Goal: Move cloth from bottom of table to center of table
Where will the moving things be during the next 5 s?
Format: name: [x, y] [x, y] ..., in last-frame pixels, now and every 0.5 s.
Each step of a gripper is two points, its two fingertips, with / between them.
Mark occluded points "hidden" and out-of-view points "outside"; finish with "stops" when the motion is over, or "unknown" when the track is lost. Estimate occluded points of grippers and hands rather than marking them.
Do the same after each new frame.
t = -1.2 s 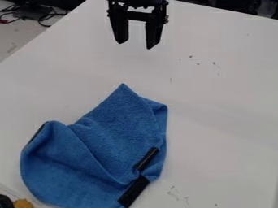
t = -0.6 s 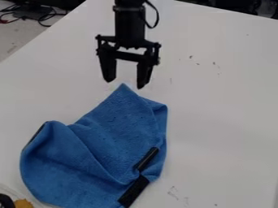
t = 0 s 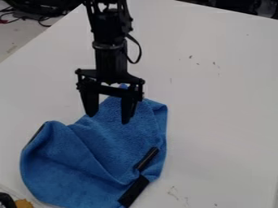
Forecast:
blue cloth: [99, 154] [99, 154] [102, 151] [115, 137] [137, 115] [155, 97] [156, 94] [157, 92] stops
black robot gripper: [91, 116]/[125, 124] [93, 138]/[125, 146] [104, 137]/[135, 145] [121, 125]/[150, 134] [142, 105]/[169, 114] [159, 87]/[184, 96] [157, 82]/[182, 92] [156, 71]/[181, 80] [152, 42]/[180, 52] [135, 33]/[166, 41] [85, 62]/[120, 66]

